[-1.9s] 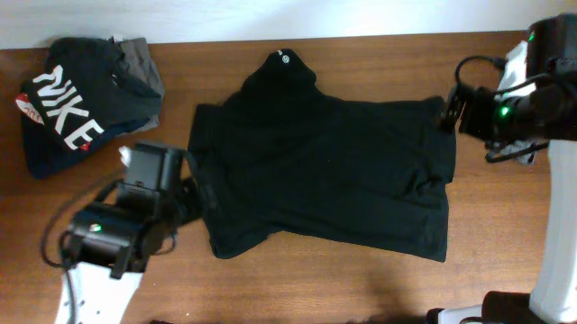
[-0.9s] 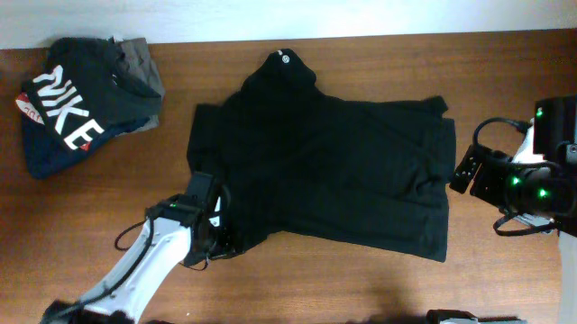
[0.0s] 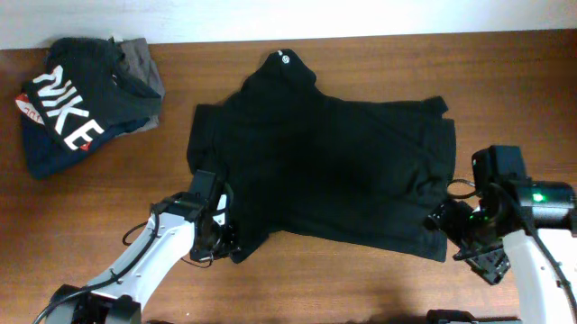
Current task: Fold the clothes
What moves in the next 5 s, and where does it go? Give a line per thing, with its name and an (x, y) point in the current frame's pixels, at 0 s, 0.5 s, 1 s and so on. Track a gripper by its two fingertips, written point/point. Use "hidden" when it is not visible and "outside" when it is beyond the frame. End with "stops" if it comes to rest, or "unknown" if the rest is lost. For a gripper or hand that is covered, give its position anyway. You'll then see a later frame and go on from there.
black t-shirt: (317, 166) (317, 166) (317, 166) (317, 166) (317, 166) (322, 173) (326, 174) (330, 165) (331, 159) stops
robot's left gripper: (231, 250)/(231, 250) (232, 246)/(232, 246) (232, 247)/(232, 246) (232, 247)/(232, 247) (232, 247)/(232, 247) (229, 253)/(230, 253) (227, 234)/(227, 234) (231, 177)/(231, 176) (230, 159)/(230, 159) (228, 150)/(228, 150) (211, 152)/(234, 144)
robot's right gripper: (431, 231)/(472, 267) (416, 235)/(442, 275) (422, 230)/(436, 272) (423, 237)/(437, 275) (423, 233)/(429, 251) (427, 249)/(427, 249) (439, 259)/(439, 259) (441, 248)/(442, 250) (440, 234)/(441, 237) (438, 220)/(439, 224) (442, 205)/(449, 229)

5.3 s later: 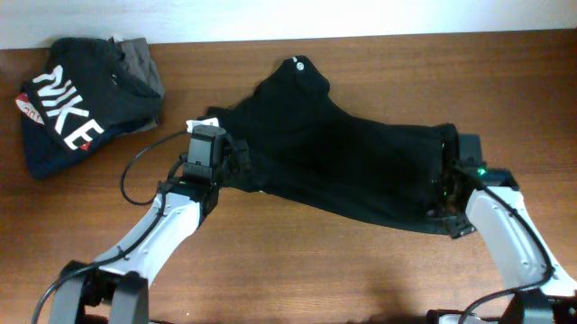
robot's left gripper: (201, 155)/(241, 145) (243, 172)/(243, 172) (265, 168)/(265, 168) (262, 170)/(262, 170) (261, 170)/(261, 170) (259, 170)/(260, 170) (258, 169)/(259, 169) (246, 166)/(251, 166) (246, 148)/(246, 148) (246, 157)/(246, 157) (217, 157)/(217, 157)
robot's right gripper: (441, 196)/(457, 227) (406, 203)/(407, 203) (363, 198)/(363, 198) (357, 201)/(357, 201) (390, 198)/(390, 199) (420, 197)/(420, 197) (447, 199)/(449, 199) (478, 208)/(479, 208) (390, 172)/(390, 172) (357, 176)/(358, 176) (357, 202)/(363, 204)

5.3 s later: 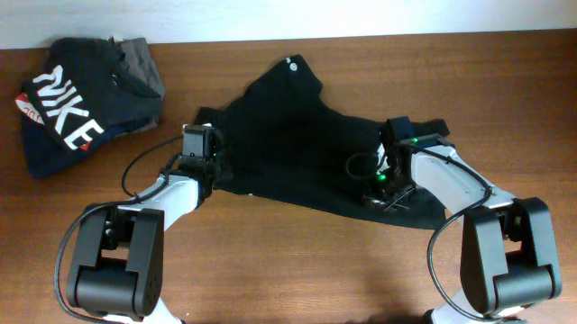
black t-shirt: (317, 157) (307, 159) (298, 160) stops
robot's left gripper: (215, 160)/(215, 160) (194, 163)/(194, 163) (186, 168)/(186, 168) (180, 165)/(180, 165) (153, 158)/(183, 139) (217, 74)/(253, 66) (259, 58)/(290, 53) (272, 69)/(303, 65) (268, 78)/(297, 73) (262, 81)/(290, 76) (266, 79)/(286, 76)
robot's right gripper: (365, 204)/(372, 206) (385, 204)/(394, 208) (402, 212)/(410, 215) (412, 209)/(422, 212) (414, 163)/(460, 175) (409, 119)/(454, 129) (408, 123)/(452, 131) (407, 128)/(453, 136) stops

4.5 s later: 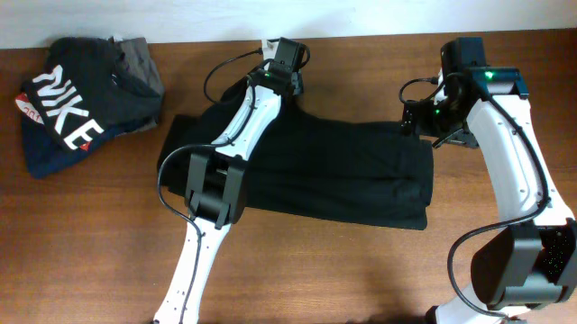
black t-shirt: (296, 160) (296, 160) (296, 160) (296, 160) (296, 160) (296, 160) (296, 160) (295, 159) (293, 160) (290, 165) (288, 169)
robot's left gripper: (262, 81)/(290, 76) (266, 79)/(286, 76) (274, 80)/(274, 80) (272, 75)/(273, 75) (271, 79)/(271, 79) (270, 81)/(271, 81) (269, 84)/(270, 84) (267, 81)/(267, 81) (250, 73)/(251, 72) (225, 105)/(226, 105) (220, 113)/(221, 113)
robot's right gripper: (408, 130)/(453, 138) (407, 128)/(453, 136) (401, 126)/(444, 134) (393, 116)/(431, 126) (398, 113)/(434, 127) (394, 120)/(428, 133) (408, 129)/(415, 131) (416, 114)/(418, 115) (419, 124)/(422, 125) (421, 139)/(423, 139) (431, 145)/(433, 146)

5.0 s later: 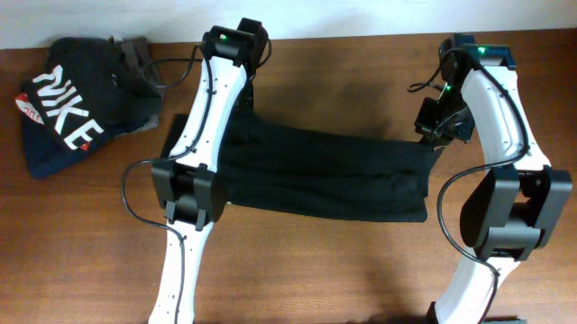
robot's left gripper: (220, 113)/(221, 113) (213, 134)/(214, 135) (213, 150)/(214, 150) (210, 156)/(220, 158) (187, 130)/(231, 138) (225, 136)/(230, 136) (215, 148)/(216, 148) (204, 144)/(205, 144) (161, 131)/(194, 131) (171, 140)/(215, 135) (172, 140)/(216, 135)
robot's right gripper: (431, 144)/(433, 144) (420, 159)/(423, 160) (418, 175)/(420, 175) (415, 176)/(431, 178) (407, 165)/(430, 168) (407, 164)/(430, 167) (405, 170)/(428, 174) (403, 182)/(424, 185) (402, 175)/(439, 182) (412, 175)/(438, 192) (395, 183)/(414, 198)

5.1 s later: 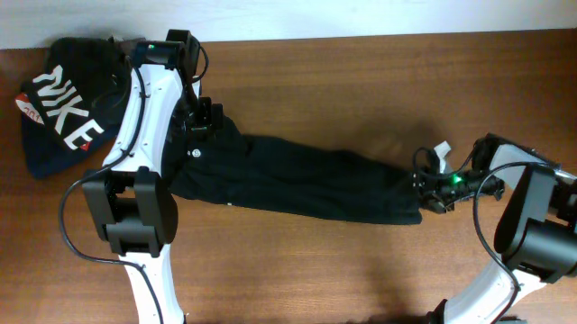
black t-shirt: (284, 176) (295, 175) (326, 170) (317, 170) stops
robot's left gripper: (173, 139)/(216, 135) (172, 140)/(216, 135) (174, 138)/(217, 133) (175, 138)/(218, 134) (175, 139)/(218, 134) (175, 139)/(218, 135) (175, 140)/(218, 136) (185, 138)/(228, 135) stops
robot's right gripper: (395, 192)/(407, 202) (411, 197)/(412, 198) (448, 178)/(450, 178) (398, 174)/(412, 176) (392, 170)/(415, 173) (396, 166)/(396, 166) (368, 177)/(369, 178) (364, 184)/(364, 184) (379, 153)/(380, 153) (371, 171)/(371, 171) (389, 163)/(390, 163)

